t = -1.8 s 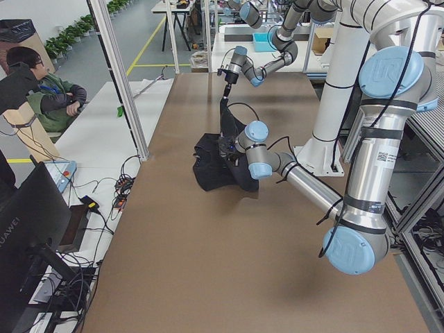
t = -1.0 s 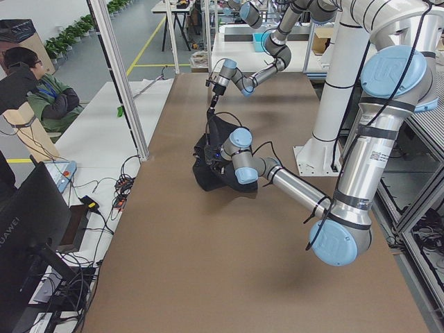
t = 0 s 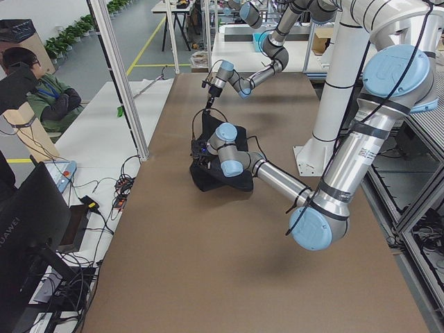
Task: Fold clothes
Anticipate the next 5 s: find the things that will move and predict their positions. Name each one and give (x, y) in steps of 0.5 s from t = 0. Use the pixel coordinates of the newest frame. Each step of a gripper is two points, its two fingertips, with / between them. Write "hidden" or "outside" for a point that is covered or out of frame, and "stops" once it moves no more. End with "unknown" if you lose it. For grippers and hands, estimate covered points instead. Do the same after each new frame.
black shirt: (221, 157) (221, 158) (221, 159) (221, 161) (221, 162) (221, 162) (221, 162) (221, 162) (224, 162) (238, 160) (254, 158)
left gripper: (207, 167)/(209, 166) (199, 166)/(209, 163) (198, 166)/(208, 163) (198, 166)/(207, 162) (197, 165)/(207, 162) (197, 165)/(207, 162) (197, 165)/(207, 162) (198, 166)/(207, 162) (198, 166)/(207, 163) (197, 169)/(206, 168) (196, 171)/(205, 173)
right gripper: (205, 111)/(207, 112) (206, 113)/(209, 114) (216, 116)/(218, 117) (225, 119)/(227, 119) (233, 121)/(236, 122) (238, 125)/(241, 125) (241, 127)/(243, 127) (242, 128)/(244, 128) (250, 125)/(252, 125) (268, 126)/(270, 126) (288, 127)/(291, 126)

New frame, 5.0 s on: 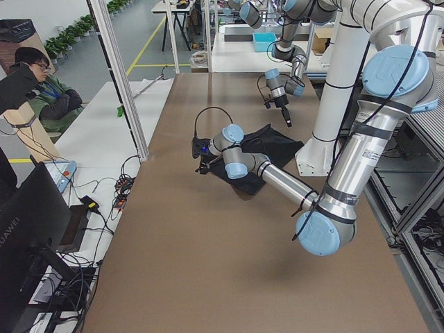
black shirt: (255, 158) (255, 158) (255, 158) (255, 158) (255, 158) (255, 158) (255, 157) (255, 157) (249, 157) (243, 157) (236, 158)
left gripper: (196, 171)/(205, 173) (210, 176)/(218, 176) (224, 180)/(232, 178) (237, 186)/(245, 182) (248, 193)/(254, 188) (250, 193)/(255, 188) (250, 190)/(254, 188) (250, 188)/(253, 187) (235, 185)/(237, 183) (217, 180)/(219, 178) (201, 172)/(205, 170)
right gripper: (289, 127)/(291, 126) (271, 124)/(273, 123) (253, 120)/(255, 119) (240, 118)/(242, 117) stops

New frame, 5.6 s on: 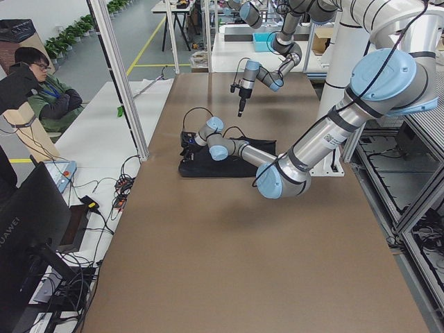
left gripper: (182, 162)/(187, 160) (182, 158)/(189, 155) (182, 153)/(190, 150) (183, 152)/(191, 148) (183, 152)/(192, 148) (183, 153)/(193, 149) (183, 154)/(193, 150) (184, 154)/(193, 150) (184, 155)/(193, 151) (183, 156)/(193, 152) (182, 156)/(191, 154)
right gripper: (238, 117)/(241, 117) (239, 116)/(242, 119) (239, 116)/(243, 121) (249, 122)/(254, 129) (260, 129)/(267, 137) (266, 133)/(273, 140) (269, 134)/(275, 140) (270, 135)/(275, 139) (272, 136)/(275, 137) (273, 134)/(275, 135) (273, 132)/(275, 132)

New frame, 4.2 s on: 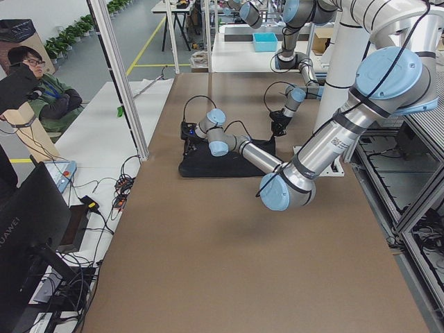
right gripper: (273, 136)/(275, 137) (273, 133)/(275, 134) (274, 131)/(276, 131) (274, 128)/(276, 128) (265, 127)/(267, 127) (254, 126)/(257, 127) (241, 129)/(244, 130) (230, 131)/(235, 133) (227, 132)/(231, 134) (223, 133)/(228, 136) (220, 132)/(224, 134)

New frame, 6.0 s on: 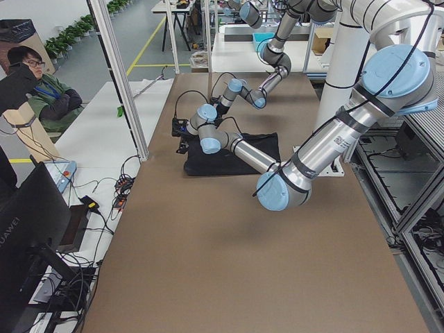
right gripper: (214, 127)/(217, 129) (214, 130)/(219, 133) (215, 130)/(221, 134) (216, 129)/(223, 134) (216, 129)/(223, 134) (223, 131)/(229, 134) (238, 135)/(242, 137) (249, 137)/(251, 138) (249, 136)/(251, 137) (251, 136)/(254, 136) (256, 136)/(258, 137)

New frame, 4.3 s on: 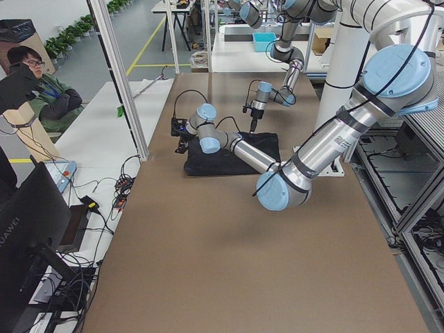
left gripper: (175, 152)/(184, 153) (175, 152)/(184, 152) (175, 151)/(184, 152) (175, 151)/(184, 152) (175, 151)/(184, 152) (175, 151)/(184, 152) (183, 151)/(192, 152) (210, 151)/(219, 150) (242, 159)/(250, 157) (263, 167)/(271, 164) (276, 175)/(284, 171)
right gripper: (250, 135)/(252, 136) (254, 136)/(256, 137) (258, 137)/(261, 138) (261, 138)/(264, 139) (261, 140)/(263, 140) (261, 141)/(263, 142) (261, 141)/(263, 142) (261, 137)/(263, 138) (261, 133)/(264, 134) stops

